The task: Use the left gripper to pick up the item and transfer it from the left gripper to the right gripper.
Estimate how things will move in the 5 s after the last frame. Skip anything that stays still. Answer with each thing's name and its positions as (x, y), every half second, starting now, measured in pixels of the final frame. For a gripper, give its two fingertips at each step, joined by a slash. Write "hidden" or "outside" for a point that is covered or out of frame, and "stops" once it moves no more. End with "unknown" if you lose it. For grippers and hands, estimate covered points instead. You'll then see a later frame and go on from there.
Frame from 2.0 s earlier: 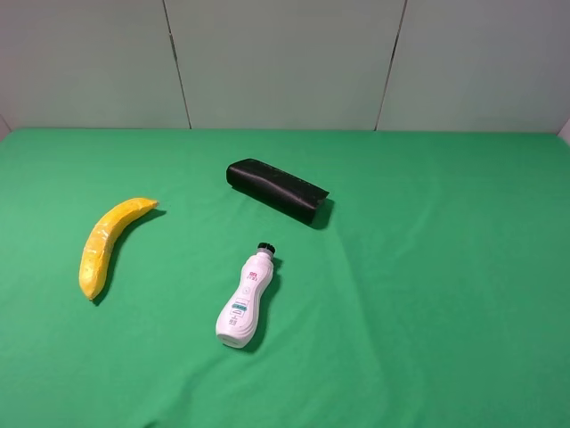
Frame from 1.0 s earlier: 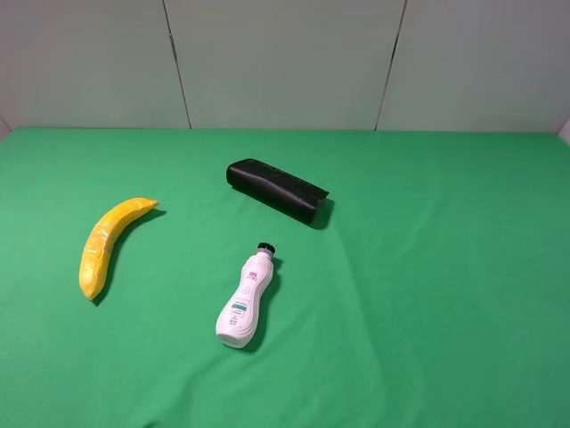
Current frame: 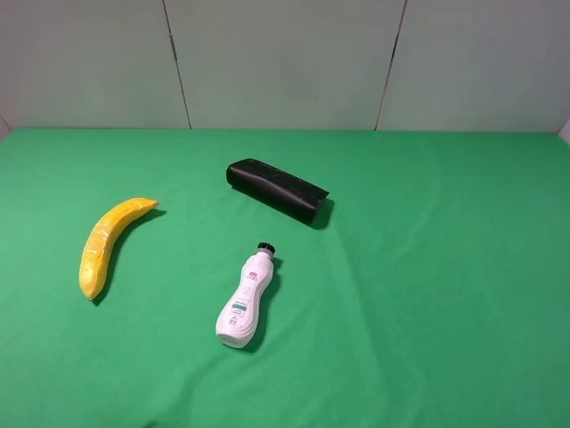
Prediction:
left gripper: outside outside outside (37, 248)/(0, 247) (82, 260)/(0, 259) (112, 266)/(32, 265) (127, 269)/(49, 269) (131, 271)/(55, 271) (125, 271)/(64, 271) (119, 272)/(73, 272) (112, 273)/(84, 270)

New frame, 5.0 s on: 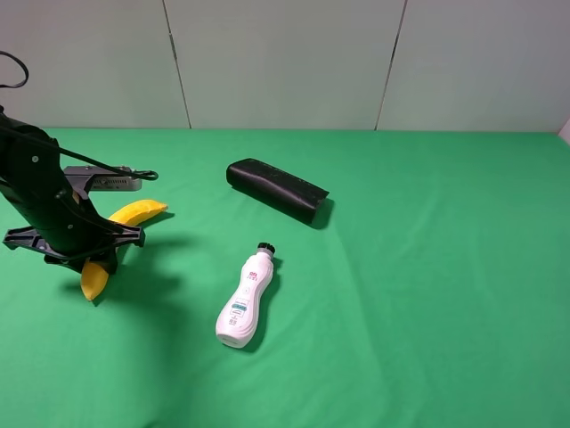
yellow banana: (112, 240) (117, 232) (115, 228) (102, 203) (104, 163) (148, 163) (192, 163) (238, 163) (259, 161) stops
left gripper: (111, 273)/(85, 270) (117, 265)/(91, 263) (116, 261)/(89, 259) (97, 237)/(73, 229) (94, 194)/(71, 182) (130, 193)/(111, 179) (167, 192)/(153, 177) (207, 188)/(198, 173) (226, 184)/(219, 169) stops

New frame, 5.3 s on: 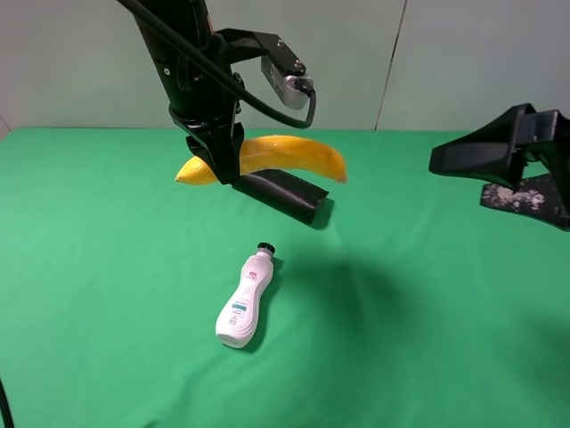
right gripper: (431, 160)/(482, 195) (392, 153)/(428, 191) (366, 137)/(391, 177) (345, 126)/(369, 163) (327, 128)/(354, 162) (319, 131)/(346, 165) (297, 147)/(325, 180) (282, 152)/(312, 183) (283, 146)/(312, 177) (291, 154)/(307, 168) (293, 155)/(305, 167)

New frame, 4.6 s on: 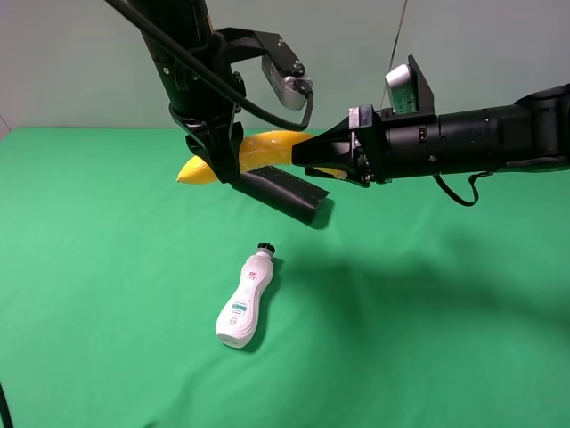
left gripper: (231, 181)/(224, 166) (231, 179)/(224, 164) (255, 193)/(231, 150) (261, 188)/(236, 145) (252, 175)/(228, 131) (227, 127)/(204, 87) (176, 148)/(153, 100) outside outside outside outside

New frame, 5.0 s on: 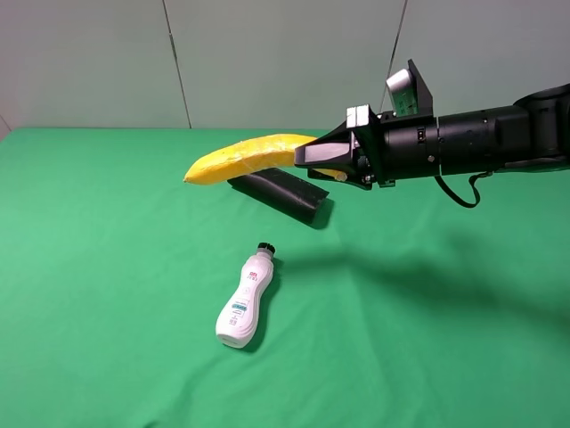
yellow banana: (265, 157) (280, 171) (294, 178) (324, 170) (398, 154) (436, 167) (455, 188) (449, 205) (440, 219) (435, 224) (437, 231)
right gripper: (296, 157)/(308, 170) (306, 170)/(321, 181) (317, 177)/(335, 186) (347, 169)/(365, 178) (422, 154)/(439, 165) (459, 168)/(477, 180) (478, 188)/(497, 202) (471, 204)/(490, 219) (462, 217)/(480, 233) (458, 221)/(474, 238) (451, 219)/(484, 251)

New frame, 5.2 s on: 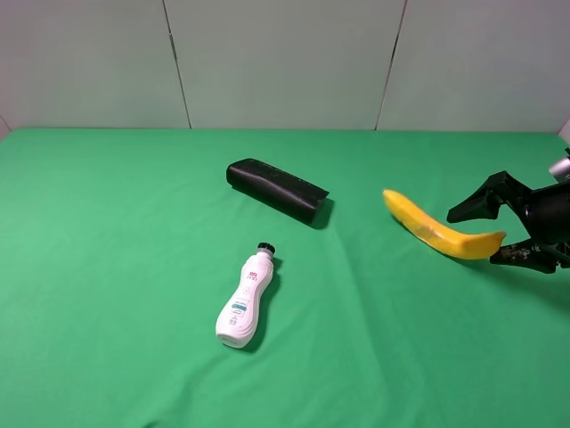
yellow banana: (439, 234) (448, 227) (452, 228) stops
right gripper: (448, 217)/(491, 258) (448, 217)/(491, 258) (467, 211)/(518, 250) (491, 193)/(552, 229) (525, 192)/(568, 228) (550, 195)/(568, 231) outside outside outside outside outside

